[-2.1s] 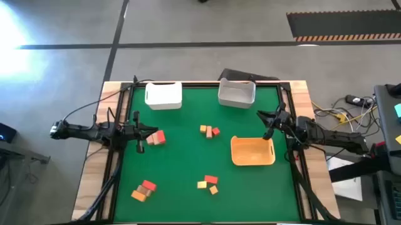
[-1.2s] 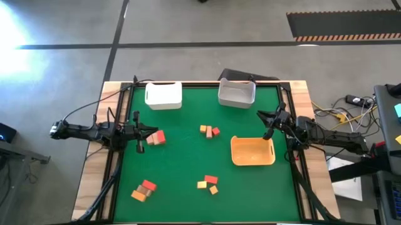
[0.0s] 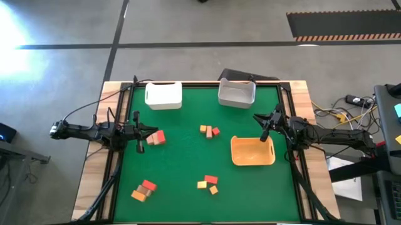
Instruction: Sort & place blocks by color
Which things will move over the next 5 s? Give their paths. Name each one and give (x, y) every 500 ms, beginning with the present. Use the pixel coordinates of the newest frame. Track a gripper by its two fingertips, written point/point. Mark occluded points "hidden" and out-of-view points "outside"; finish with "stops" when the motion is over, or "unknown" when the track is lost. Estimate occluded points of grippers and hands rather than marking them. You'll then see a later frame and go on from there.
robot's left gripper: (160, 131)/(160, 131) (160, 131)/(160, 131) (159, 130)/(159, 130) (158, 128)/(158, 128) (158, 127)/(158, 127) (158, 126)/(158, 126) (160, 127)/(160, 127) (159, 125)/(159, 125) stops
robot's right gripper: (252, 118)/(253, 117) (252, 118)/(252, 117) (251, 120)/(251, 120) (251, 121)/(251, 120) (251, 117)/(252, 116) (249, 112)/(250, 111) (235, 111)/(236, 109) (214, 122)/(215, 121) (202, 126)/(203, 124) (199, 130)/(202, 121) (202, 130)/(205, 121)

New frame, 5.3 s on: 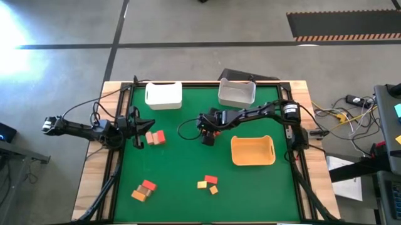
robot's left gripper: (159, 123)/(159, 123) (159, 123)/(159, 123) (159, 123)/(159, 123) (159, 123)/(159, 123) (159, 123)/(159, 123) (159, 123)/(159, 123) (159, 122)/(159, 123) (158, 120)/(158, 120) (166, 123)/(166, 123) (171, 135)/(171, 135) (152, 142)/(152, 142)
robot's right gripper: (204, 133)/(206, 124) (203, 131)/(205, 125) (202, 129)/(203, 125) (204, 122)/(205, 118) (224, 93)/(227, 91) (231, 92)/(235, 90) (229, 93)/(235, 89) (223, 95)/(228, 91) (214, 111)/(217, 106) (222, 117)/(223, 112) (225, 117)/(227, 113)

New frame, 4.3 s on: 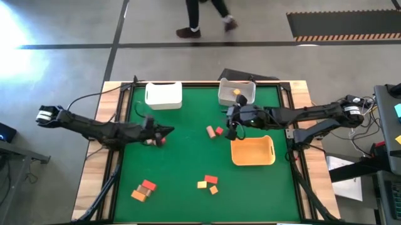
tan wooden block: (150, 138) hidden hidden hidden hidden hidden hidden hidden hidden hidden (167, 86)
robot's left gripper: (175, 129)/(175, 129) (155, 142)/(155, 142) (150, 139)/(153, 140) (141, 138)/(151, 139) (145, 139)/(149, 139) (148, 134)/(152, 135) (159, 116)/(163, 119) (155, 95)/(158, 99) (156, 91)/(158, 95) (160, 91)/(161, 96) (163, 88)/(165, 92)
robot's right gripper: (219, 117)/(220, 112) (225, 115)/(226, 111) (226, 118)/(227, 114) (226, 118)/(227, 114) (226, 118)/(227, 115) (226, 118)/(227, 115) (226, 118)/(227, 115) (226, 118)/(227, 115) (226, 118)/(227, 115) (226, 113)/(227, 109) (240, 66)/(241, 65)

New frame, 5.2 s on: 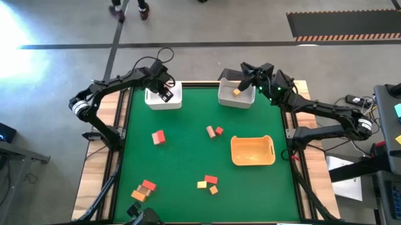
tan wooden block: (169, 84) hidden hidden hidden hidden (164, 94) stops
robot's left gripper: (163, 90)/(166, 93) (161, 95)/(165, 97) (160, 94)/(166, 97) (163, 89)/(170, 92) (181, 102)/(184, 110) (185, 142)/(186, 151) (185, 142)/(186, 152) (174, 116)/(179, 125) (171, 95)/(178, 103) (166, 84)/(173, 92) (166, 85)/(173, 92)
robot's right gripper: (241, 64)/(242, 64) (241, 64)/(242, 64) (241, 64)/(242, 64) (235, 70)/(236, 70) (223, 105)/(223, 104) (223, 138)/(223, 137) (226, 138)/(226, 136) (231, 117)/(231, 117) (229, 115)/(229, 114) (222, 123)/(221, 116) (218, 128)/(216, 119)

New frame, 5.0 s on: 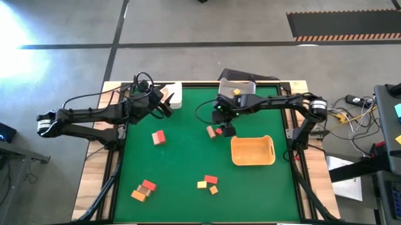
red cube: (219, 131) (219, 131) (219, 131) (219, 131) (219, 131) (219, 131) (219, 131) (219, 131) hidden hidden (227, 83)
robot's left gripper: (166, 85)/(173, 92) (166, 85)/(174, 92) (173, 98)/(179, 106) (175, 103)/(180, 111) (175, 103)/(180, 111) (174, 103)/(180, 111) (174, 103)/(180, 111) (175, 103)/(180, 111) (175, 103)/(180, 111) (170, 97)/(176, 105) (154, 97)/(162, 101)
robot's right gripper: (218, 128)/(216, 119) (220, 134)/(217, 126) (222, 135)/(219, 126) (221, 135)/(219, 126) (221, 135)/(218, 126) (223, 134)/(220, 125) (220, 133)/(217, 125) (220, 135)/(218, 129) (218, 132)/(217, 128) (218, 117)/(217, 112) (226, 86)/(228, 82)

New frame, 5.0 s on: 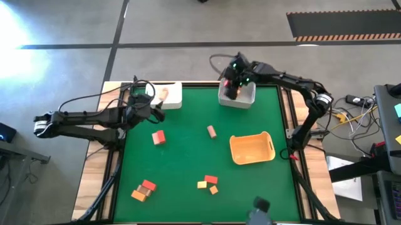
red cube: (227, 83) (212, 71) (211, 88) (255, 135) (251, 146) (254, 156) stops
robot's left gripper: (154, 97)/(162, 101) (163, 91)/(169, 95) (166, 84)/(172, 88) (162, 86)/(169, 90) (161, 87)/(168, 92) (162, 88)/(169, 93) (164, 91)/(170, 96) (158, 119)/(165, 121) (157, 135)/(165, 134) (157, 136)/(159, 136) (160, 133)/(161, 133)
robot's right gripper: (226, 86)/(228, 82) (213, 74)/(214, 72) (211, 91)/(211, 90) (253, 138)/(256, 136) (248, 148)/(252, 146) (248, 150)/(253, 146) (235, 140)/(240, 137) (225, 114)/(229, 111) (223, 101)/(227, 97) stops

